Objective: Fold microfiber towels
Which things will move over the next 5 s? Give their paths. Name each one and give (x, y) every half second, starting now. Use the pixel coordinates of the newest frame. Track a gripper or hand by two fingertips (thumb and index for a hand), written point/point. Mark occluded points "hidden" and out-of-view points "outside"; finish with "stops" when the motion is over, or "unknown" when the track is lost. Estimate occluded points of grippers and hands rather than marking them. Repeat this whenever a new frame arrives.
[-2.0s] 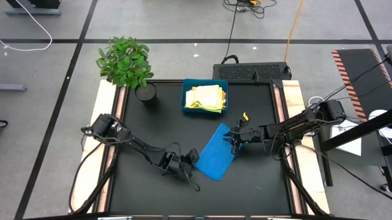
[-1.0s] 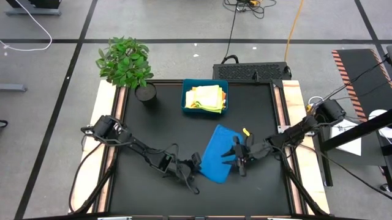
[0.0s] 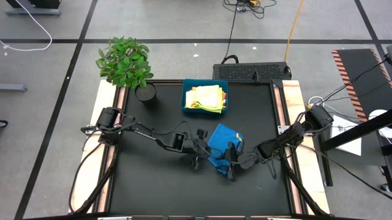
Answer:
blue microfiber towel: (224, 149) (224, 148) (224, 148) (223, 150) (221, 160) (220, 163) (221, 159) (221, 158) stops
left gripper: (211, 152)/(211, 153) (210, 154)/(210, 155) (209, 155)/(209, 156) (208, 158)/(208, 160) (205, 168)/(205, 169) (210, 160)/(210, 161) (214, 148)/(214, 149) (216, 144)/(216, 146) (217, 143)/(217, 145) (217, 140)/(216, 145) (218, 144)/(214, 156)
right gripper: (215, 159)/(216, 167) (218, 161)/(219, 167) (222, 163)/(222, 167) (225, 166)/(225, 168) (228, 174)/(228, 176) (227, 171)/(228, 173) (230, 161)/(231, 163) (231, 157)/(232, 159) (232, 156)/(232, 158) (234, 153)/(233, 156) (236, 150)/(233, 156)

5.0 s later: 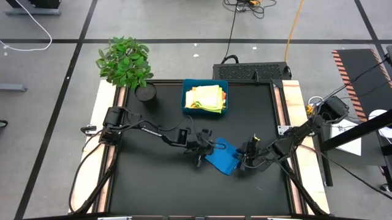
left gripper: (218, 144)/(214, 156) (219, 144)/(214, 155) (219, 144)/(214, 156) (219, 142)/(215, 153) (220, 139)/(217, 149) (221, 140)/(220, 145) (221, 140)/(221, 143) (222, 143)/(221, 148) (223, 149)/(221, 158) (216, 158)/(213, 170) (200, 163)/(196, 176)
right gripper: (236, 150)/(233, 156) (238, 149)/(235, 156) (241, 147)/(239, 153) (232, 149)/(231, 154) (231, 143)/(230, 149) (230, 142)/(230, 148) (230, 141)/(230, 146) (228, 144)/(229, 149) (225, 149)/(226, 154) (222, 159)/(222, 165) (216, 166)/(216, 173)

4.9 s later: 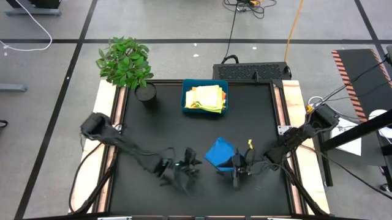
left gripper: (203, 163)/(198, 175) (191, 164)/(187, 176) (191, 166)/(187, 178) (192, 167)/(189, 178) (193, 167)/(190, 178) (194, 167)/(192, 178) (196, 168)/(194, 178) (197, 166)/(195, 176) (197, 165)/(196, 175) (197, 164)/(196, 175) (198, 162)/(198, 172)
right gripper: (217, 166)/(217, 172) (213, 169)/(213, 176) (214, 166)/(212, 173) (217, 163)/(213, 168) (223, 163)/(217, 166) (226, 164)/(220, 167) (226, 164)/(220, 167) (226, 162)/(221, 166) stops

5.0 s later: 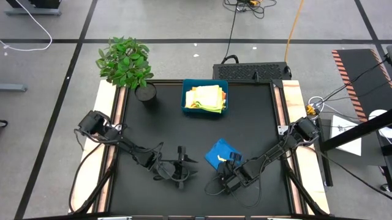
blue microfiber towel: (222, 156) (222, 157) (221, 158) (220, 159) (218, 159) (217, 159) (213, 156) (205, 149) (205, 113) (205, 88) (207, 80)
left gripper: (198, 162)/(198, 172) (202, 159)/(200, 169) (204, 159)/(202, 169) (207, 159)/(204, 168) (208, 157)/(207, 163) (209, 157)/(208, 160) (206, 154)/(205, 156) (199, 145)/(198, 147) (194, 105)/(194, 107) (194, 78)/(194, 80) (193, 70)/(194, 74)
right gripper: (225, 163)/(223, 165) (225, 163)/(223, 165) (224, 163)/(222, 164) (223, 163)/(222, 164) (222, 163)/(220, 165) (220, 164)/(219, 165) (218, 161)/(217, 162) (214, 154)/(214, 155) (217, 114)/(217, 116) (217, 83)/(217, 85) (216, 73)/(216, 75)

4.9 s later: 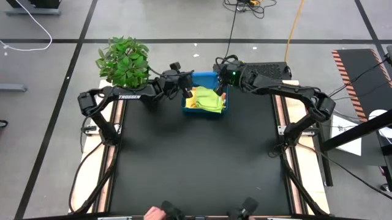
blue microfiber towel: (205, 80) (213, 78) (209, 79) (208, 79) (206, 78) (204, 79) (203, 79) (202, 82) (202, 86) (205, 91) (206, 93)
left gripper: (194, 71)/(194, 73) (193, 66)/(194, 78) (198, 77)/(200, 84) (196, 75)/(197, 80) (194, 73)/(194, 75) (194, 70)/(194, 72) (195, 70)/(195, 72) (197, 79)/(197, 80) (197, 89)/(197, 91) (197, 99)/(197, 101) (193, 101)/(193, 107)
right gripper: (216, 74)/(216, 76) (217, 71)/(217, 73) (217, 73)/(217, 75) (217, 72)/(217, 74) (216, 71)/(216, 73) (214, 72)/(214, 73) (212, 73)/(212, 75) (209, 80)/(209, 82) (207, 89)/(207, 91) (207, 98)/(208, 101) (210, 98)/(211, 105)
hand on the left: (164, 213)/(155, 208) (165, 211)/(156, 205) (168, 219)/(163, 215) (165, 218)/(158, 213) (161, 217)/(154, 212) (163, 211)/(152, 205) (166, 208)/(152, 202) (165, 215)/(154, 208) (164, 218)/(155, 212) outside outside

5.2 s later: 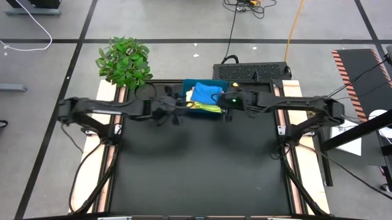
left gripper: (190, 102)/(190, 109) (157, 123)/(153, 129) (155, 127)/(152, 131) (153, 130)/(151, 133) stops
right gripper: (211, 97)/(212, 106) (238, 114)/(238, 122) (242, 117)/(242, 126) (246, 121)/(246, 129) (249, 123)/(249, 131) stops

